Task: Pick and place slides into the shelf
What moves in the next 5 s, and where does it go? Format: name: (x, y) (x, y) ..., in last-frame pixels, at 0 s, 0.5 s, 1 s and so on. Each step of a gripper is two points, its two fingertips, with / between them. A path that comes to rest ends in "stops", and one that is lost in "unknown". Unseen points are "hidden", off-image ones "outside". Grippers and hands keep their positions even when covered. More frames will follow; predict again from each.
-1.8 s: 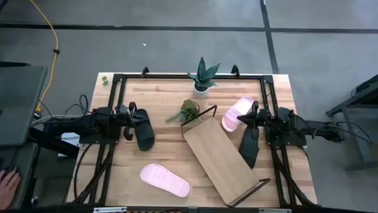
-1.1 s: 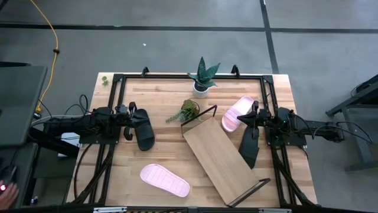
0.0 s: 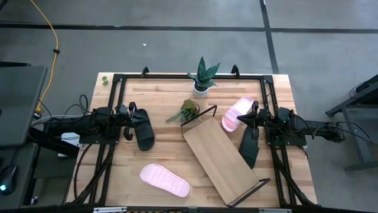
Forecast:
robot's right gripper: (237, 118)/(237, 118) (237, 118)/(237, 118) (237, 118)/(237, 118) (237, 115)/(237, 115) (237, 115)/(237, 115) (237, 116)/(237, 116) (238, 110)/(238, 110) (248, 100)/(248, 100) (259, 87)/(259, 87) (249, 88)/(249, 88) (247, 88)/(247, 88)

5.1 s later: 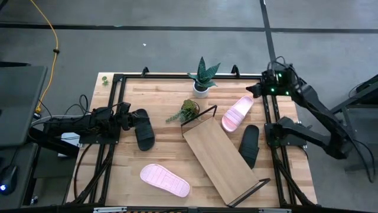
robot's right gripper: (245, 89)/(246, 89) (246, 101)/(249, 100) (241, 107)/(244, 106) (240, 108)/(243, 107) (239, 110)/(242, 109) (238, 112)/(241, 112) (236, 115)/(239, 114) (236, 114)/(238, 114) (237, 114)/(237, 114) stops

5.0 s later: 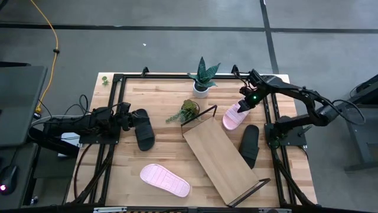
pink slide sandal: (239, 112) (240, 113) (241, 114) (238, 116) (227, 125) (214, 130) (206, 131) stops
robot's right gripper: (238, 112)/(238, 112) (242, 113)/(242, 113) (246, 113)/(246, 113) (239, 117)/(239, 117) (230, 123)/(230, 123) (215, 130)/(215, 130) (206, 130)/(206, 130) (202, 131)/(202, 131) (202, 130)/(202, 130) stops

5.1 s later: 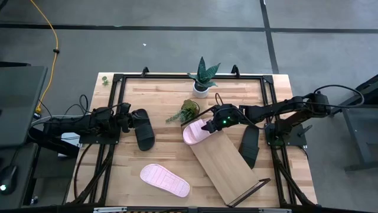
robot's left gripper: (149, 121)/(149, 121) (149, 121)/(149, 121) (149, 121)/(149, 121) (149, 122)/(149, 122) (146, 133)/(146, 133) (150, 134)/(150, 134) (154, 153)/(154, 153) (144, 170)/(144, 170) (144, 170)/(145, 170) (140, 176)/(145, 178) (138, 177)/(144, 180)
robot's right gripper: (201, 128)/(203, 128) (201, 128)/(203, 127) (204, 126)/(207, 125) (213, 123)/(216, 122) (222, 119)/(224, 118) (226, 119)/(228, 118) (229, 132)/(231, 130) (234, 142)/(235, 139) stops

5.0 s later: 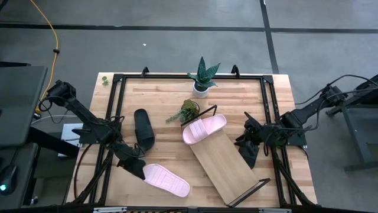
pink slide sandal: (165, 180) (165, 180) (165, 180) (165, 181) (167, 181) (169, 183) (171, 185) (172, 186) (179, 174) (186, 162) (193, 150)
robot's left gripper: (138, 177)/(144, 180) (137, 173)/(145, 177) (143, 170)/(151, 173) (144, 170)/(151, 173) (147, 173)/(151, 175) (150, 177)/(152, 178) (153, 179)/(153, 179) (155, 183)/(155, 183) (159, 178)/(159, 178) (162, 160)/(162, 161) (171, 157)/(170, 158)

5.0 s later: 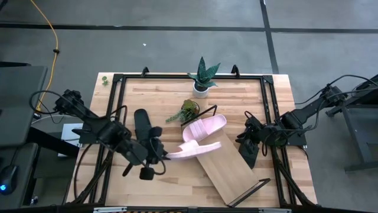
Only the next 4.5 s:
pink slide sandal: (193, 150) (195, 148) (196, 138) (197, 127) (203, 129) (209, 131) (214, 135) (216, 140) (217, 149) (217, 145)
robot's left gripper: (171, 157)/(170, 158) (172, 152)/(172, 154) (173, 143)/(173, 144) (173, 129)/(173, 130) (181, 133)/(181, 133) (189, 137)/(189, 137) (193, 143)/(193, 144) (197, 148)/(197, 149) (198, 153)/(198, 154) (199, 151)/(199, 152)
robot's right gripper: (236, 140)/(237, 137) (236, 139)/(237, 136) (236, 138)/(238, 135) (239, 131)/(240, 129) (239, 129)/(240, 126) (245, 120)/(246, 118) (249, 116)/(249, 114) stops

